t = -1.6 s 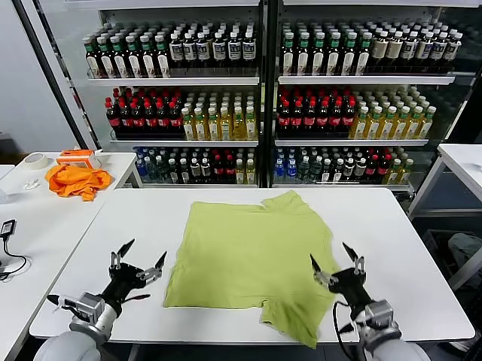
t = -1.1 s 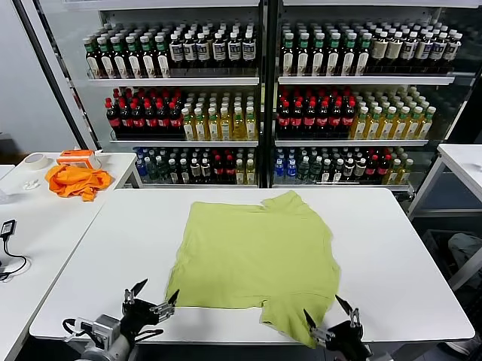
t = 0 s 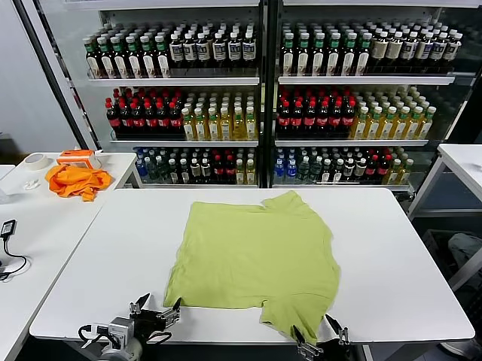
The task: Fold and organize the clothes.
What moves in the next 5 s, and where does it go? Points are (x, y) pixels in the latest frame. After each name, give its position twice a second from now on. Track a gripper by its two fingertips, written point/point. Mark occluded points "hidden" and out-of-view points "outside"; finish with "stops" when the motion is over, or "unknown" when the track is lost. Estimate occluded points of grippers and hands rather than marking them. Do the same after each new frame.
light green T-shirt: (258, 259) (258, 259) (257, 259) (256, 262) (253, 269) (249, 268) (249, 263) (250, 259) stops
robot's left gripper: (151, 294)/(181, 299) (165, 295)/(179, 298) (173, 289)/(175, 289) (170, 293)/(172, 293) (150, 308)/(152, 308) (150, 288)/(152, 288) (159, 271)/(161, 272) (166, 259)/(167, 260) (164, 253)/(170, 255) (144, 252)/(166, 256) (153, 275)/(179, 280)
robot's right gripper: (318, 322)/(294, 330) (307, 326)/(301, 328) (308, 314)/(306, 315) (313, 322)/(310, 323) (315, 323)/(312, 324) (312, 297)/(310, 298) (310, 288)/(308, 288) (311, 289)/(308, 290) (318, 282)/(308, 284) (336, 286)/(309, 293) (334, 295)/(310, 300)

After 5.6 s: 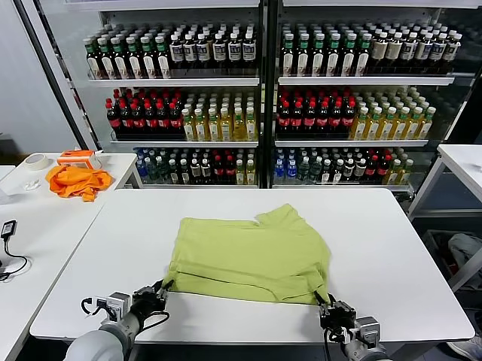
light green T-shirt: (250, 257) (246, 266) (242, 275) stops
robot's left gripper: (167, 285)/(174, 286) (164, 296)/(166, 296) (155, 309)/(156, 310) (139, 296)/(155, 300) (126, 268)/(156, 276) (136, 249)/(164, 255) (146, 243)/(172, 248) (150, 236)/(175, 241) (153, 235)/(176, 241) (161, 238)/(174, 241) (171, 239)/(172, 239)
robot's right gripper: (322, 299)/(319, 299) (320, 305)/(318, 305) (320, 313)/(317, 314) (333, 298)/(311, 306) (328, 255)/(299, 263) (295, 219)/(269, 225) (291, 215)/(267, 219) (287, 217)/(264, 221) (286, 218)/(262, 221) (279, 218)/(268, 220) (276, 218)/(275, 218)

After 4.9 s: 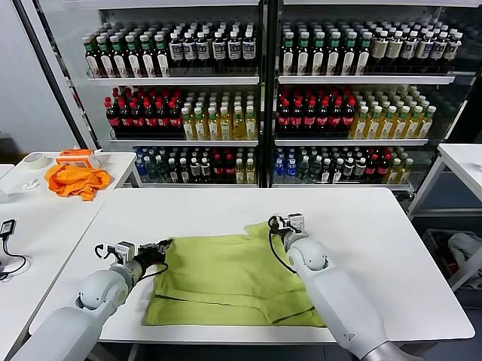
light green T-shirt: (240, 278) (240, 278) (239, 284) (238, 290) (238, 292) stops
robot's left gripper: (170, 240)/(173, 240) (174, 234)/(175, 235) (170, 245)/(171, 245) (165, 259)/(166, 260) (164, 266)/(165, 267) (164, 272)/(165, 272) (159, 274)/(166, 276) (147, 270)/(171, 274) (147, 278)/(176, 278) (148, 282)/(174, 281) (163, 284)/(171, 284)
robot's right gripper: (276, 219)/(274, 219) (280, 220)/(278, 220) (292, 236)/(290, 236) (297, 250)/(295, 251) (299, 257)/(297, 257) (300, 261)/(298, 261) (305, 264)/(296, 266) (323, 252)/(296, 259) (332, 247)/(303, 253) (337, 247)/(308, 253) (340, 246)/(310, 253)

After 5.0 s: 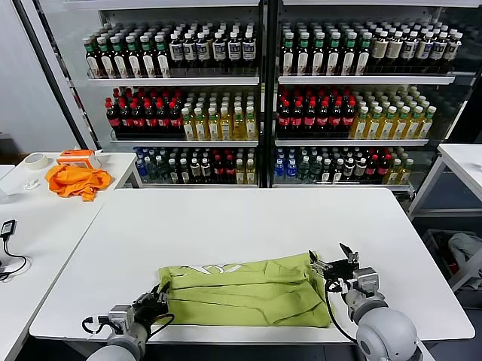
light green T-shirt: (240, 293) (242, 294) (181, 290) (162, 288) (180, 290) (187, 289) stops
robot's left gripper: (164, 285)/(171, 284) (168, 285)/(170, 285) (108, 264)/(110, 264) (92, 250)/(94, 251) (160, 259)/(162, 259) (196, 261)/(198, 262) (215, 264)/(221, 265) (187, 255)/(208, 254) (136, 271)/(165, 270) (140, 274)/(168, 272) (151, 280)/(171, 279)
robot's right gripper: (340, 246)/(310, 253) (344, 243)/(314, 249) (348, 240)/(317, 245) (356, 236)/(325, 241) (369, 236)/(338, 241) (380, 238)/(347, 242) (382, 235)/(349, 239) (373, 229)/(340, 234) (364, 227)/(332, 233) stops

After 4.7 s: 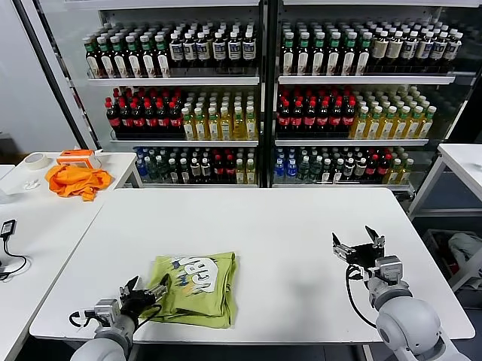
light green T-shirt: (191, 290) (191, 290) (178, 289) (86, 275) (124, 275) (162, 275) (172, 275) (183, 276) (194, 277) stops
robot's left gripper: (140, 276)/(169, 274) (155, 280)/(169, 279) (148, 273)/(150, 273) (71, 244)/(73, 244) (140, 258)/(142, 258) (185, 249)/(186, 249) (209, 240)/(219, 238) (151, 235)/(177, 233) (97, 247)/(129, 245) (83, 255)/(117, 251) (72, 260)/(106, 254)
robot's right gripper: (366, 229)/(334, 235) (366, 230)/(335, 236) (366, 228)/(334, 234) (354, 227)/(323, 233) (348, 231)/(317, 238) (352, 233)/(321, 240) (350, 233)/(319, 239) (302, 241)/(274, 248) (254, 263)/(227, 269) (245, 274)/(218, 278) (235, 280)/(219, 282)

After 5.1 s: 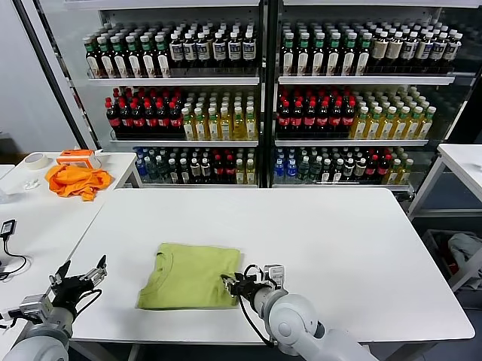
light green T-shirt: (193, 277) (203, 276) (216, 274) (240, 268) (254, 265) stops
robot's left gripper: (71, 260)/(106, 254) (69, 261)/(104, 254) (71, 255)/(105, 248) (83, 246)/(118, 244) (99, 236)/(134, 240) (112, 222)/(147, 230) (119, 220)/(153, 228) (125, 218)/(158, 227) (121, 212)/(154, 222) (120, 211)/(153, 220) (117, 210)/(150, 219)
robot's right gripper: (233, 281)/(220, 283) (229, 281)/(227, 281) (254, 265)/(253, 265) (283, 260)/(281, 261) (297, 255)/(290, 256) (333, 232)/(307, 236) (350, 213)/(320, 218) (358, 211)/(328, 218) (359, 210)/(328, 217) (359, 211)/(329, 219) (363, 206)/(332, 214)

